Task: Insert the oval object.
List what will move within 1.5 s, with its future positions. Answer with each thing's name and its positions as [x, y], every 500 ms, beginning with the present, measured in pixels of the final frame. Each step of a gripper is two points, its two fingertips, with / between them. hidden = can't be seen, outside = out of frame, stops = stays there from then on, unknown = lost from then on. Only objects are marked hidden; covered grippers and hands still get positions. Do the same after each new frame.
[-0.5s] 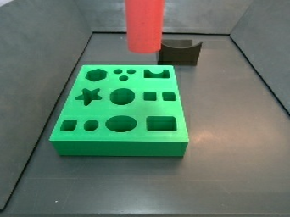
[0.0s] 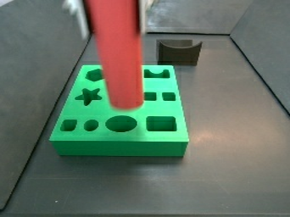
red oval peg: [120, 48] [106, 72] [114, 80] [118, 102]
robot gripper: [88, 36]/[141, 34] [79, 66]/[127, 62] [89, 74]/[135, 72] [96, 98]/[137, 97]

